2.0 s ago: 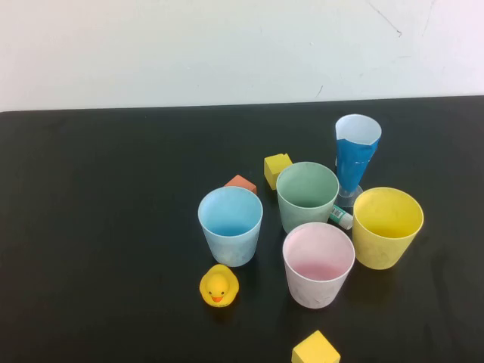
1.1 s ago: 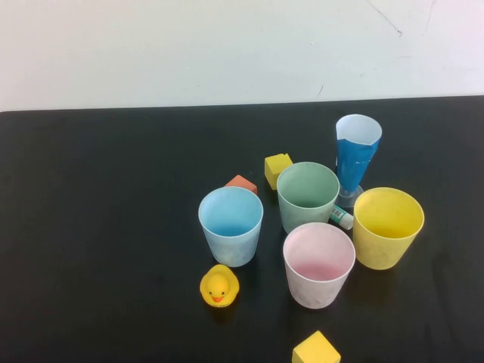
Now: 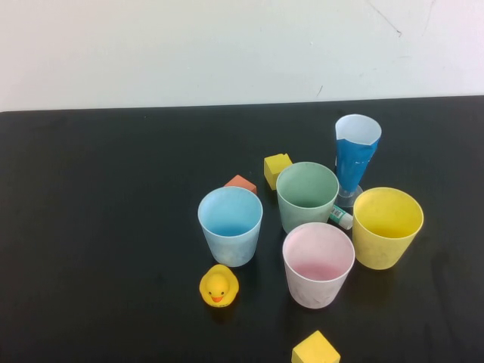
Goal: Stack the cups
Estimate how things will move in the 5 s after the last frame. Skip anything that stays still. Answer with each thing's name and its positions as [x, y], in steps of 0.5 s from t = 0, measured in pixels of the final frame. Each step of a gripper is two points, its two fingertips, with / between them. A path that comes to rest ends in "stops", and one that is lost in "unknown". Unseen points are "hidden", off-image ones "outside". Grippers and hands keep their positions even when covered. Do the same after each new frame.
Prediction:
light blue cup: [231, 225] [231, 225] [231, 225] [231, 225] [231, 225] [231, 225] [227, 222] [216, 192] [278, 194] [319, 246] [318, 256]
robot's left gripper: [3, 342]/[3, 342] outside outside [2, 319]/[2, 319] [77, 260]/[77, 260] [183, 187]/[214, 200] [213, 205]/[241, 215] [206, 186]/[207, 186] [289, 179]/[290, 179] [302, 203]/[313, 209] [286, 160]/[310, 173]

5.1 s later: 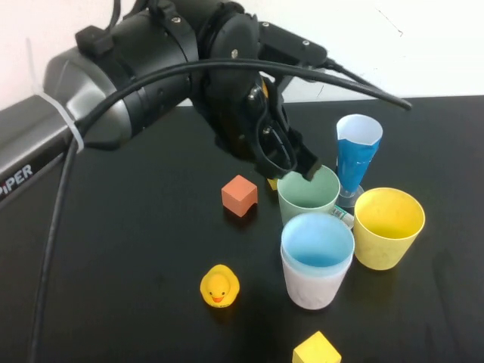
yellow cup: [386, 227] [386, 227] [386, 227] [386, 227] [386, 227] [389, 218] [395, 167] [359, 122] [317, 160] [308, 190] [308, 190]
robot's left gripper: [278, 156]/[301, 167] [244, 163]/[244, 163] [136, 286]/[136, 286] [102, 334]/[103, 334] [96, 333]/[96, 333] [94, 331]/[95, 331] [89, 342]/[90, 342] stops
robot's right gripper: outside outside outside [452, 180]/[452, 180] [407, 201]/[421, 181] [397, 228]/[404, 217] [423, 145]/[424, 144] [357, 108]/[358, 107] [328, 139]/[329, 138] [321, 147]/[331, 131] [322, 133]/[338, 117]

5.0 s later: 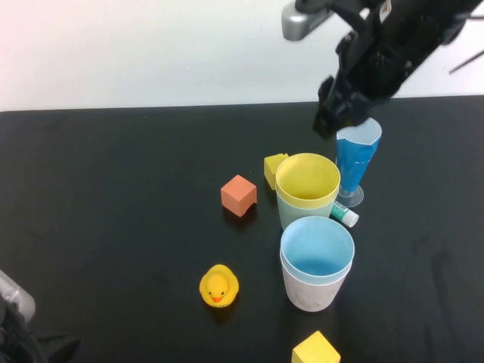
yellow cup: [308, 190] [308, 190] [308, 190] [304, 166] [326, 178] [342, 219] [324, 242] [318, 243] [321, 247] [319, 248] [316, 248]
green cup: [306, 198] [306, 198] [306, 198] [299, 175] [318, 188] [335, 230] [322, 252] [317, 252] [319, 256] [317, 256] [315, 256]
robot's left gripper: [86, 343]/[86, 343] [85, 342]/[85, 342] [90, 360]/[90, 360] [91, 360]/[91, 360] outside [96, 360]/[96, 360] [98, 357]/[98, 357] [41, 360]/[41, 360] outside outside outside
robot's right gripper: [322, 133]/[338, 117] [328, 165]/[345, 151] [319, 195]/[336, 183] [312, 184]/[314, 182] [344, 99]/[346, 97] [356, 202]/[358, 200] [354, 212]/[363, 198] [426, 175]/[432, 164] outside outside outside

